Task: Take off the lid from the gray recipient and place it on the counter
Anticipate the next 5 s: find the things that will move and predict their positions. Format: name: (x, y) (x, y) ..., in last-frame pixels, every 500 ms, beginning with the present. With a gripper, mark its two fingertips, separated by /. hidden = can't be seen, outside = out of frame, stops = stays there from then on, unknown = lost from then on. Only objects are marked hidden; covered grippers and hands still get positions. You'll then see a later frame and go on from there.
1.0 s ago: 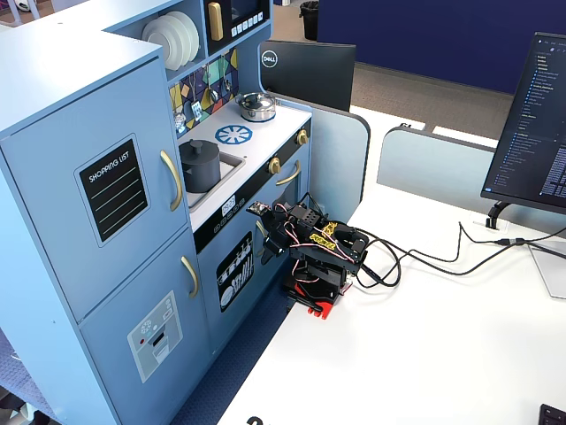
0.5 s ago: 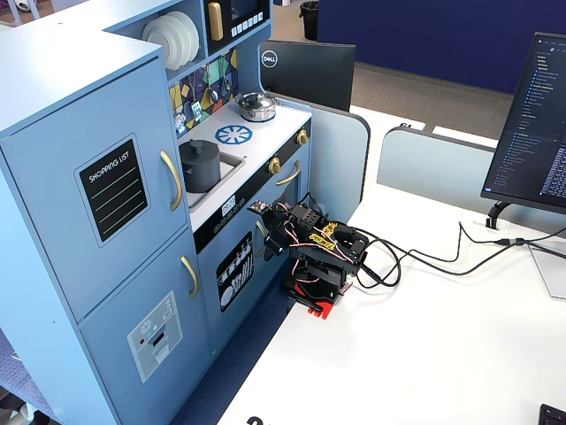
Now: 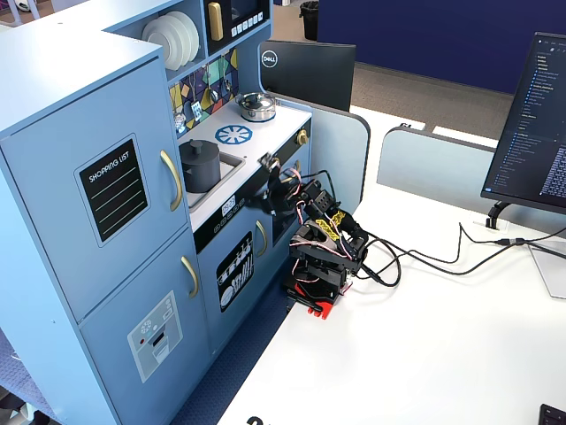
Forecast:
gray round lid with knob: (199, 151) (199, 151) (199, 151) (199, 151) (198, 151) (198, 148) (197, 143) (216, 127) (247, 127) (247, 134) (247, 140)
black robot gripper: (245, 205)/(250, 198) (217, 152)/(225, 145) (201, 157)/(216, 144) (192, 156)/(206, 145) (187, 155)/(195, 147) (186, 150)/(190, 145) (187, 144)/(191, 140) (210, 123)/(214, 120) (241, 123)/(245, 120) (237, 130)/(246, 126) (234, 136)/(247, 132)

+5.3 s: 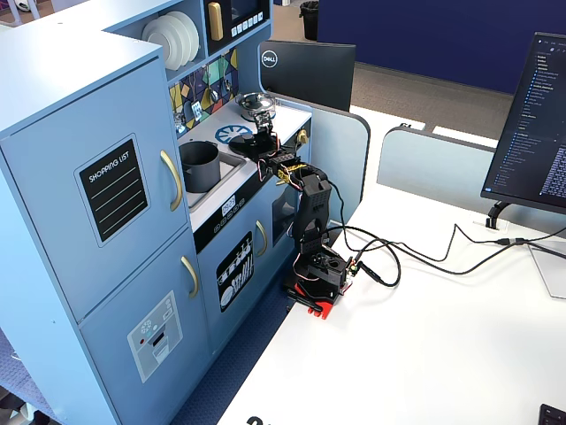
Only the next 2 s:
black robot gripper: (232, 140)/(248, 135) (236, 131)/(258, 126) (249, 212)/(259, 203) (263, 264)/(257, 256) (263, 264)/(257, 256)

